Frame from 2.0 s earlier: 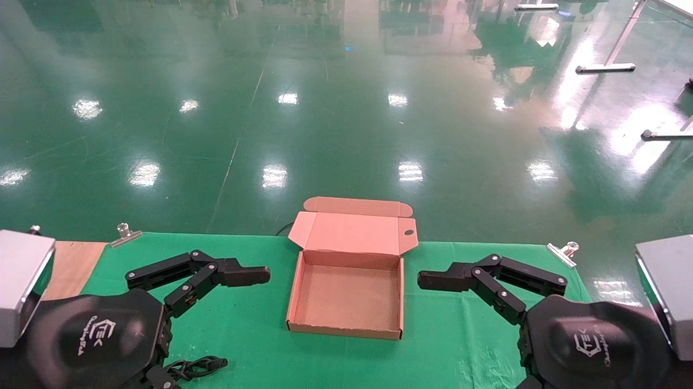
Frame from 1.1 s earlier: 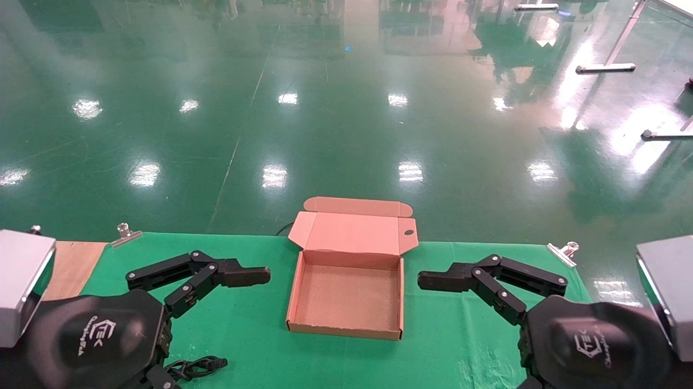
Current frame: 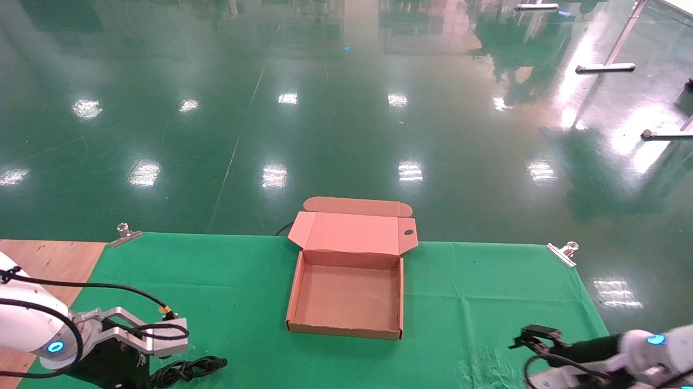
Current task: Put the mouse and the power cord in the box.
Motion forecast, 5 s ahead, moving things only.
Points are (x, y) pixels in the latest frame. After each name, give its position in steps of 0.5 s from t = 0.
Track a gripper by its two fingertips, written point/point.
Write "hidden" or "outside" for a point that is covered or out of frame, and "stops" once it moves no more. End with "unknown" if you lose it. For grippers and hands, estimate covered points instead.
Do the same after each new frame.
black power cord: (182, 373) (182, 373) (182, 373) (182, 374) (182, 379) (202, 366) (265, 310) (324, 259) (349, 245) (353, 258) (354, 274)
black wired mouse: hidden hidden hidden hidden hidden (482, 386) (453, 315) (416, 264) (401, 260) (408, 260) (415, 263)
robot's left gripper: outside/(181, 362) outside/(180, 362) outside/(174, 360) outside/(167, 371) outside/(168, 381) (186, 382)/(186, 373) (260, 314)/(262, 306) (314, 252)/(316, 244) (338, 249)/(340, 241) (347, 252)/(347, 244) (347, 279)/(347, 272)
robot's right gripper: outside/(514, 368) outside/(501, 383) outside/(504, 378) outside/(506, 388) outside outside (488, 319)/(487, 315) (430, 232)/(430, 229) (400, 231)/(400, 228) (412, 232)/(412, 229) (429, 243)/(429, 240)

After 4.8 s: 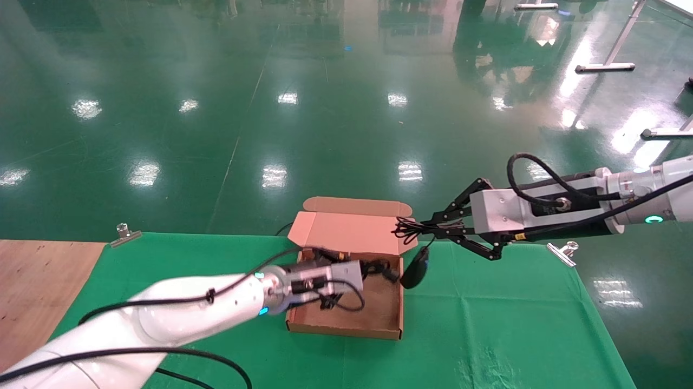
black wired mouse: (415, 261) (415, 266) (406, 267) (359, 276) (331, 292) (332, 299) (334, 299) (333, 300) (330, 304) stops
robot's left gripper: (348, 273)/(348, 266) (348, 280)/(347, 271) (351, 280)/(350, 262) (326, 307)/(323, 269) (282, 314)/(276, 268) (283, 315)/(277, 271) (284, 315)/(277, 270) (284, 315)/(277, 270) (295, 311)/(286, 265) (300, 305)/(288, 254) (290, 311)/(279, 250)
robot's right gripper: (425, 239)/(425, 236) (429, 247)/(428, 243) (406, 242)/(405, 238) (351, 249)/(350, 245) (323, 282)/(323, 278) (351, 275)/(351, 273) (359, 278)/(358, 274) (359, 282)/(358, 268) (352, 296)/(355, 264) (350, 302)/(362, 258) (364, 308)/(380, 255)

